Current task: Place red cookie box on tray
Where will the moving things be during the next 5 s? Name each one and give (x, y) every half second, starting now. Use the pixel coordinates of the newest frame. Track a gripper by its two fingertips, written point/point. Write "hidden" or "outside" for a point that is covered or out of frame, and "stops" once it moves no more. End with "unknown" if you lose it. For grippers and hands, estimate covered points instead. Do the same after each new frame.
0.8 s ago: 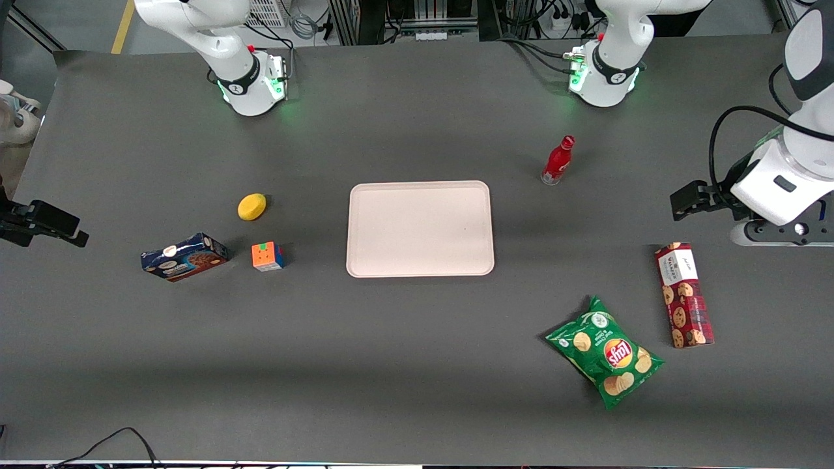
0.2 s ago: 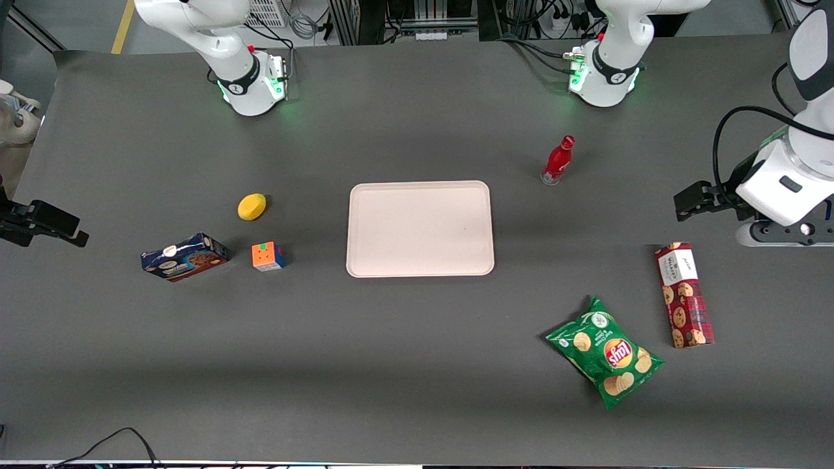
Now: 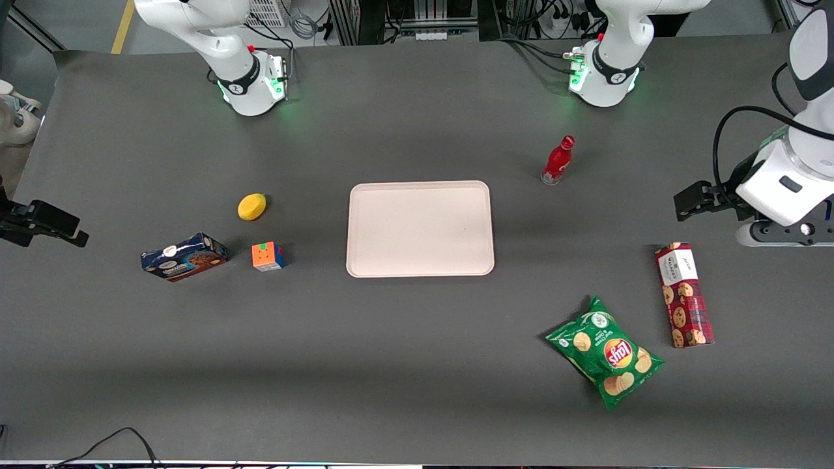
red cookie box: (684, 294) (684, 294) (684, 294) (684, 294) (684, 294) (684, 294) (684, 294) (684, 295) (715, 291) (753, 272) (672, 255)
gripper: (681, 216)/(736, 215) (692, 217)/(749, 215) (701, 235)/(753, 233) (702, 256)/(749, 257) (688, 282)/(730, 283) (673, 290)/(711, 289) (661, 289)/(695, 287) (670, 293)/(683, 292) (695, 294)/(704, 294) (752, 264)/(762, 265) (659, 255)/(669, 255)

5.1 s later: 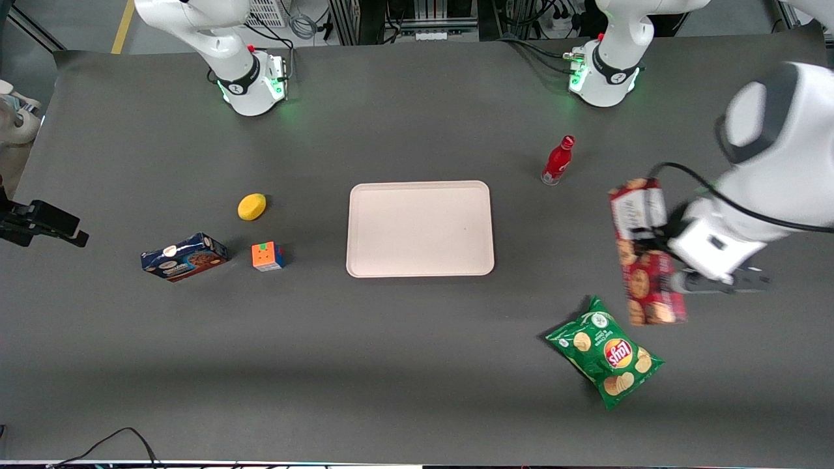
red cookie box: (648, 251) (530, 220) (486, 213) (479, 217) (472, 221) stops
gripper: (631, 248)/(641, 248) (510, 203)/(520, 202) (460, 190)/(469, 189) (457, 196)/(464, 196) (467, 217)/(475, 217) (464, 220)/(471, 220) (458, 223)/(479, 221) (448, 229)/(483, 225) (481, 213)/(525, 210) (605, 219)/(659, 217) (684, 235)/(735, 234)

